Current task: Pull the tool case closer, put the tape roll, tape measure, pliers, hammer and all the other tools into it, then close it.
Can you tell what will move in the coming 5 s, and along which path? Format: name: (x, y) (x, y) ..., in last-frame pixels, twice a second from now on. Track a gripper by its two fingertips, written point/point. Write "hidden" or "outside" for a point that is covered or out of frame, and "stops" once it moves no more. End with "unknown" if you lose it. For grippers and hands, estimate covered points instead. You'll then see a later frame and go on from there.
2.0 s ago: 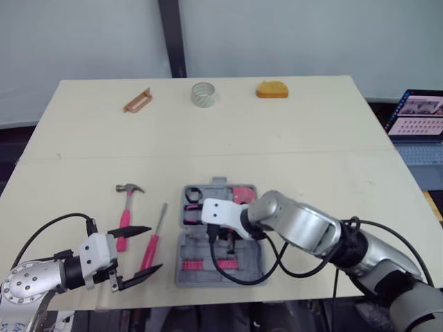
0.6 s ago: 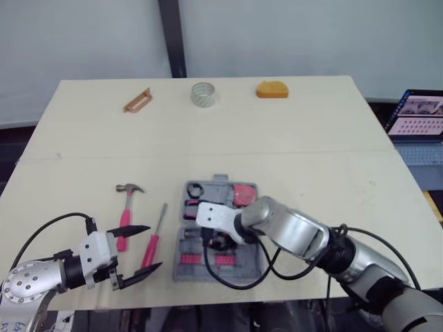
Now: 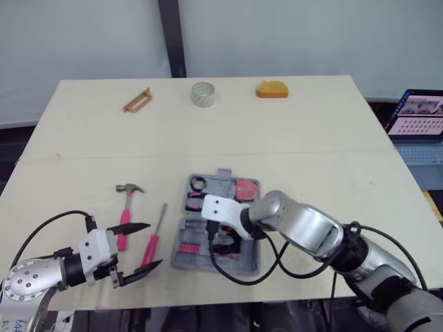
left gripper: (151, 225)/(163, 259) (152, 220)/(164, 254) (153, 218)/(165, 252) (152, 218)/(165, 251) (152, 217)/(165, 250) (152, 217)/(165, 250) (150, 213)/(164, 243) (78, 223)/(104, 240) (27, 230)/(60, 238) (51, 226)/(83, 233) (92, 212)/(123, 217)
right gripper: (209, 214)/(210, 248) (206, 218)/(206, 231) (206, 220)/(206, 223) (208, 222)/(208, 225) (209, 222)/(209, 225) (210, 224)/(210, 227) (217, 215)/(217, 219) (295, 211)/(283, 219) (351, 209)/(331, 221) (321, 202)/(306, 220) (258, 190)/(250, 217)

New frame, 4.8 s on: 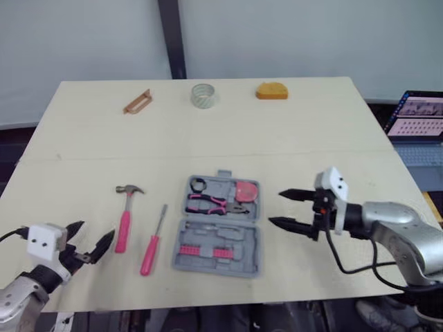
pink-handled hammer: (126, 217) (126, 217) (126, 217) (127, 216) (129, 215) (131, 214) (129, 214) (129, 214) (121, 212) (139, 200) (171, 207)
left gripper: (84, 221)/(115, 230) (102, 197)/(135, 199) (108, 202)/(138, 202) (109, 201)/(134, 200) (119, 198)/(134, 196) (125, 195)/(138, 193) (129, 193)/(133, 193) (129, 193)/(132, 193) (126, 192)/(130, 193) (162, 186)/(165, 191) (199, 200)/(201, 206)
right gripper: (278, 194)/(268, 219) (228, 185)/(223, 215) (224, 172)/(217, 203) (222, 171)/(215, 201) (223, 171)/(215, 201) (223, 171)/(215, 201) (223, 171)/(215, 201) (224, 163)/(217, 193) (229, 167)/(221, 197) (249, 189)/(247, 221) (264, 200)/(262, 232)

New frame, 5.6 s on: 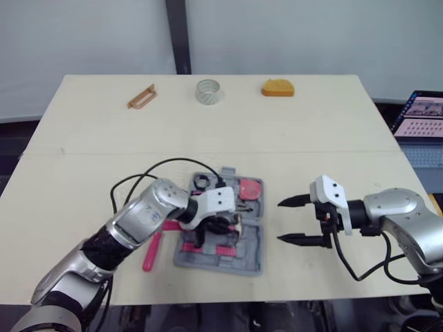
pink-handled hammer: (201, 225) (212, 230) (220, 234) (221, 235) stops
left gripper: (229, 223)/(230, 229) (238, 230)/(238, 235) (244, 234)/(244, 240) (246, 235)/(246, 241) (247, 236)/(247, 242) (247, 237)/(247, 242) (249, 234)/(250, 247) (251, 220)/(253, 244) (233, 215)/(234, 230) (213, 232)/(213, 236) (217, 232)/(217, 235)

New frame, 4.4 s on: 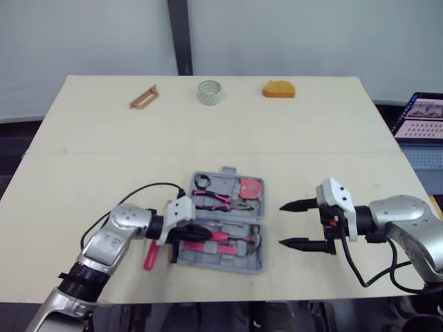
left gripper: (212, 232)/(212, 236) (217, 232)/(217, 235) (218, 233)/(218, 236) (218, 234)/(218, 238) (218, 236)/(218, 239) (218, 236)/(218, 240) (206, 229)/(208, 238) (185, 217)/(191, 234) (150, 210)/(163, 232) (64, 228)/(89, 238) (73, 225)/(99, 234)
right gripper: (279, 210)/(278, 241) (280, 210)/(278, 241) (280, 210)/(279, 242) (281, 211)/(280, 243) (282, 212)/(282, 245) (283, 212)/(282, 244) (289, 210)/(287, 240) (299, 207)/(294, 234) (316, 205)/(306, 227) (356, 207)/(338, 220) (347, 202)/(330, 217)

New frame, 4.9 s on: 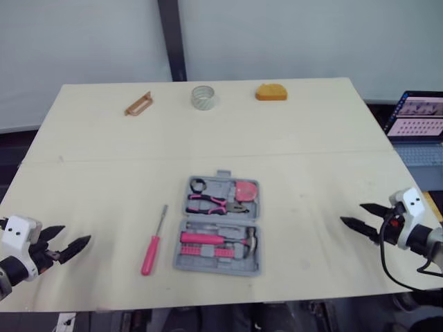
pink-handled screwdriver: (154, 241) (154, 241) (154, 241) (154, 241) (151, 240) (148, 237) (151, 224) (183, 234) (203, 245) (210, 250) (214, 254)
left gripper: (66, 225)/(91, 235) (102, 221)/(128, 231) (129, 234)/(158, 240) (139, 238)/(167, 242) (141, 237)/(163, 241) (143, 236)/(156, 240) (151, 221)/(156, 229) (182, 229)/(183, 240) (201, 240)/(201, 251) (208, 246)/(208, 256) (211, 250)/(211, 260)
right gripper: (359, 205)/(340, 217) (298, 191)/(291, 217) (264, 191)/(264, 224) (258, 193)/(260, 228) (258, 192)/(261, 228) (259, 191)/(261, 227) (269, 197)/(272, 233) (284, 212)/(289, 249) (290, 220)/(295, 258) stops

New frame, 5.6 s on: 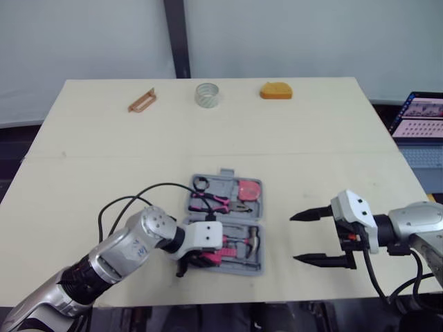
left gripper: (215, 255)/(215, 264) (218, 249)/(216, 273) (222, 242)/(220, 273) (218, 247)/(217, 268) (212, 255)/(211, 264) (211, 258)/(211, 261) (213, 257)/(213, 261) (215, 257)/(214, 261) (215, 257)/(215, 261) (181, 214)/(181, 216) (184, 215)/(184, 217)
right gripper: (289, 219)/(293, 257) (289, 221)/(292, 259) (288, 221)/(291, 259) (288, 219)/(291, 257) (288, 218)/(291, 255) (288, 217)/(291, 254) (288, 217)/(291, 254) (288, 217)/(291, 254) (288, 217)/(291, 254) (288, 207)/(282, 230) (275, 216)/(273, 224)

